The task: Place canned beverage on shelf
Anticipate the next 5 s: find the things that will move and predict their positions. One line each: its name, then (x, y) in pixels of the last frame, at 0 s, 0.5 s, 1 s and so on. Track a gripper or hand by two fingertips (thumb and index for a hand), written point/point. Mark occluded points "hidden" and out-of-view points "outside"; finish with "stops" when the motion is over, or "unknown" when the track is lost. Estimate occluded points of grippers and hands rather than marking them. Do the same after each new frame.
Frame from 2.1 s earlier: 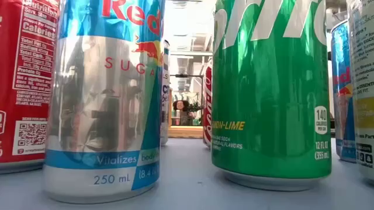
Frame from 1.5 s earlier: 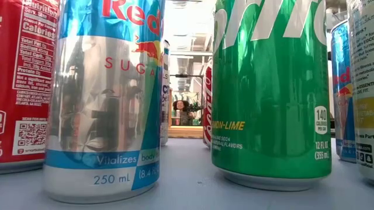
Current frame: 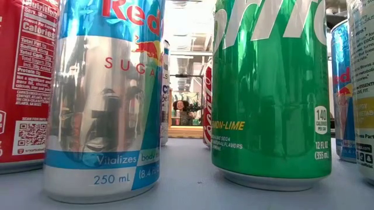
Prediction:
robot's left gripper: (81, 35)/(58, 11) outside outside outside outside outside outside outside outside outside outside
robot's right gripper: outside/(318, 16) outside/(305, 22) outside outside outside outside outside/(266, 20) outside/(268, 24) (284, 17)/(277, 37) (287, 22)/(281, 43) (296, 47)/(290, 64)

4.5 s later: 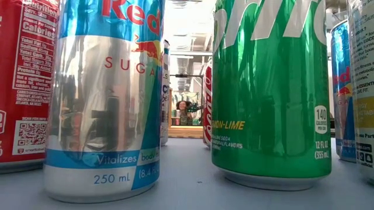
white slim Celsius can: hidden hidden hidden hidden hidden hidden (207, 67) (198, 73) (191, 92) (187, 104) (184, 107)
robot's right gripper: (287, 22)/(281, 43) (296, 47)/(290, 64) (284, 49)/(282, 66) (284, 51)/(284, 65) (290, 51)/(287, 63) (253, 31)/(252, 42) (218, 41)/(220, 46) (201, 53)/(203, 57) (191, 75)/(193, 77) (185, 89)/(186, 90) (183, 89)/(185, 90)

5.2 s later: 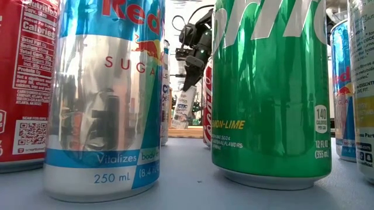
robot's right gripper: (183, 88)/(185, 90) (182, 88)/(184, 89) (183, 89)/(187, 89) (187, 87)/(192, 86) (184, 87)/(192, 88) (184, 86)/(193, 87) (186, 79)/(195, 81) (230, 40)/(237, 44) (202, 65)/(211, 69) (189, 86)/(198, 88) (188, 86)/(198, 88)

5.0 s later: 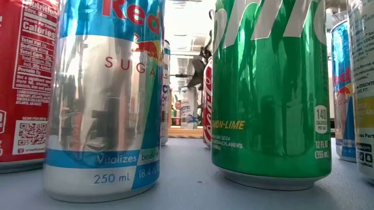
white slim Celsius can: (189, 108) (189, 108) (188, 108) (187, 108) (184, 108) (183, 108) (183, 108) (180, 107) stops
green Sprite can: (271, 89) (271, 89) (271, 89) (271, 89) (271, 89) (271, 89) (271, 89) (265, 89) (255, 88) (247, 87) (242, 86)
robot's right gripper: (188, 86)/(198, 88) (188, 85)/(198, 88) (187, 85)/(197, 89) (185, 86)/(195, 89) (182, 96)/(193, 99) (179, 94)/(190, 98) (176, 102)/(186, 105) (175, 100)/(183, 103) (172, 95)/(179, 98) stops

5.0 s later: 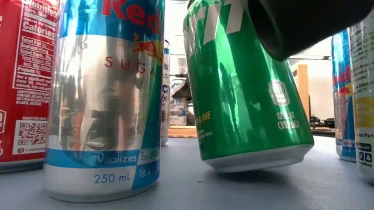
green Sprite can: (242, 86) (227, 100) (212, 114) (205, 122) stops
human hand: outside outside outside (348, 17)/(310, 30) (337, 24)/(299, 36) (310, 38)/(276, 50) (251, 75)/(258, 53) (226, 98)/(258, 55) (234, 103)/(265, 61) (283, 69)/(296, 27) outside
robot's right gripper: (173, 94)/(178, 97) (174, 96)/(179, 98) (176, 96)/(180, 99) (175, 95)/(179, 98) (176, 97)/(180, 100) (173, 99)/(177, 103) (171, 99)/(175, 103) (171, 99)/(176, 103) (171, 101)/(177, 106) (175, 102)/(180, 107) (188, 111)/(193, 112)

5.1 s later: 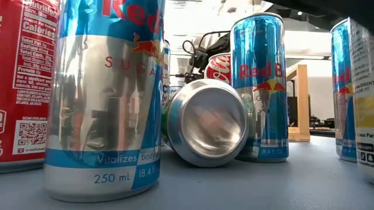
robot's right gripper: (188, 112)/(192, 113) (185, 110)/(185, 110) (183, 109)/(183, 109) (183, 114)/(183, 114) (182, 115)/(182, 115) (181, 115)/(181, 115) (180, 113)/(180, 113) (179, 112)/(180, 112) (181, 111)/(182, 111) (191, 70)/(191, 74) (171, 27)/(162, 33)

